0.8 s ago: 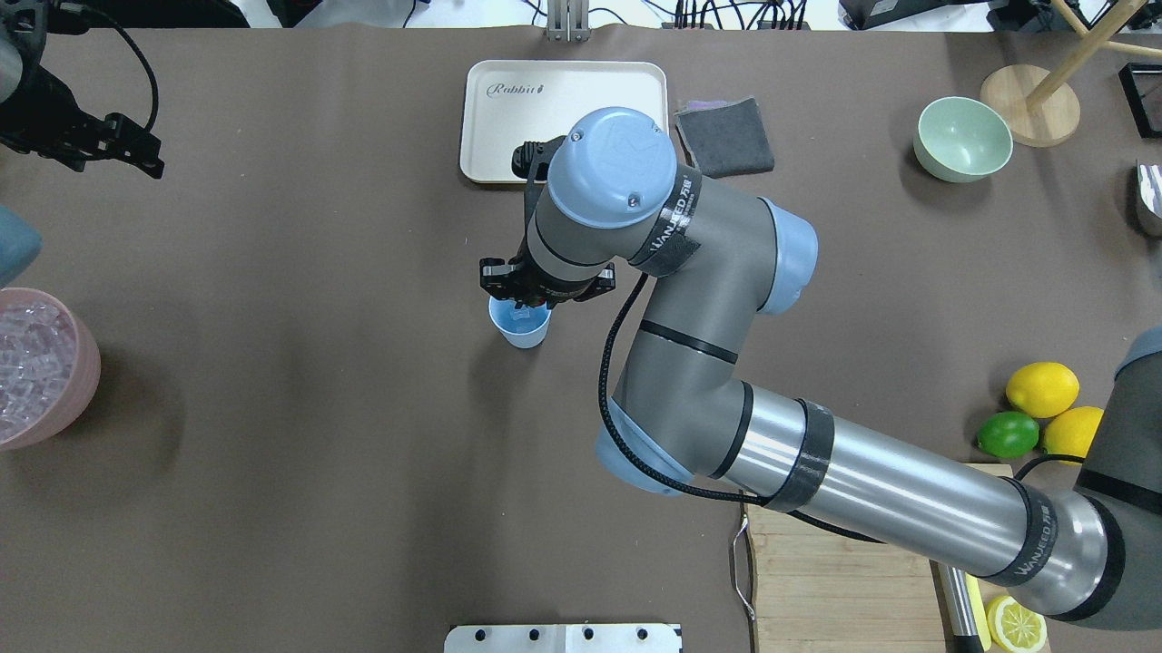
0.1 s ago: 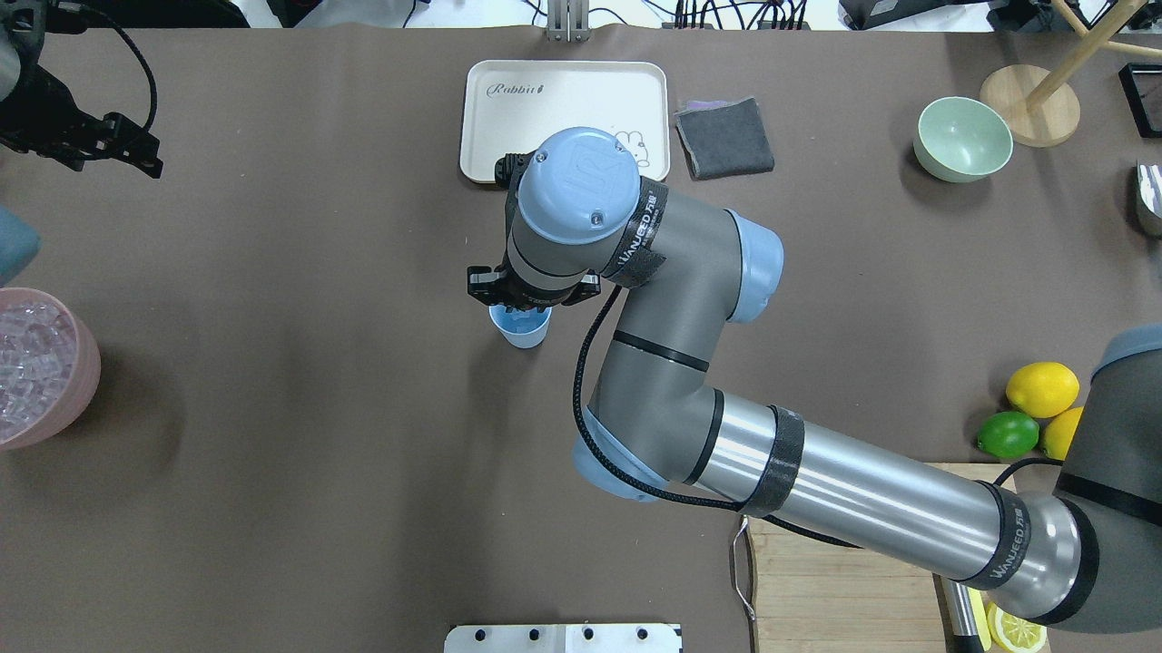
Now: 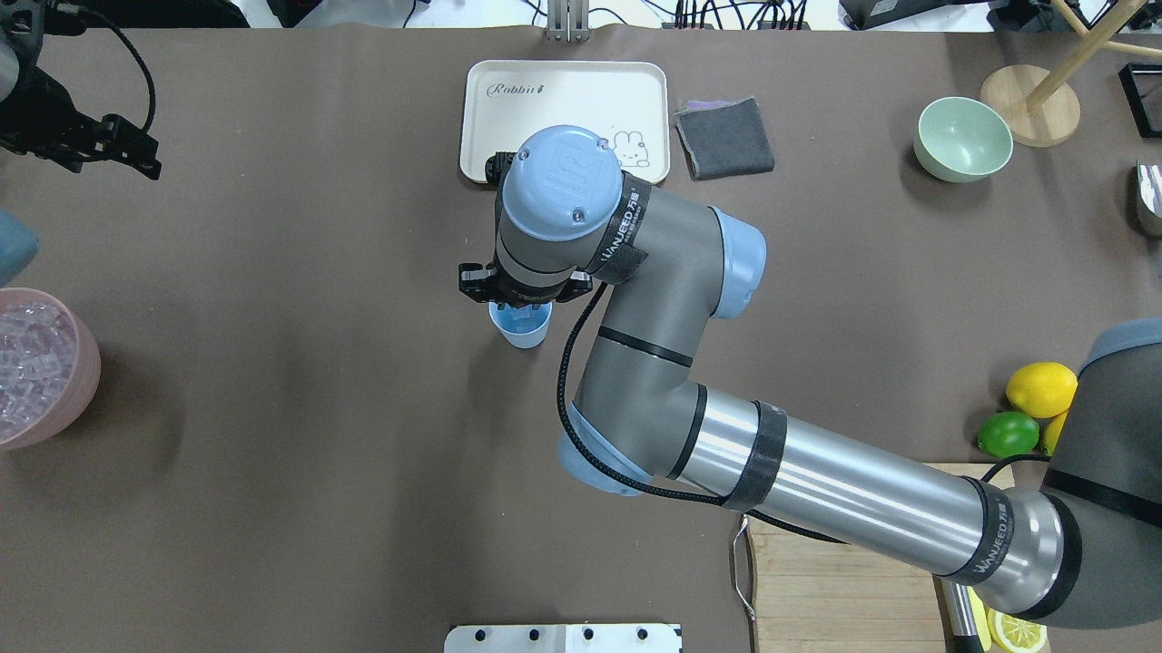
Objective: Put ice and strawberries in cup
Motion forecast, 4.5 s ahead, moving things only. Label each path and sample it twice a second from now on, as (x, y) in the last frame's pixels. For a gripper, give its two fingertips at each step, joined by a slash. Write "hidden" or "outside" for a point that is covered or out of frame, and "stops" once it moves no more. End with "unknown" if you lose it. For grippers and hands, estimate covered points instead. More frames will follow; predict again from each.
robot's left gripper: (81, 164)/(154, 171) (71, 164)/(145, 171) outside outside outside outside outside outside outside outside
robot's right gripper: (502, 296)/(529, 296) (481, 283)/(547, 283) (668, 216)/(737, 215) (1013, 197)/(1075, 185) outside outside outside outside outside outside

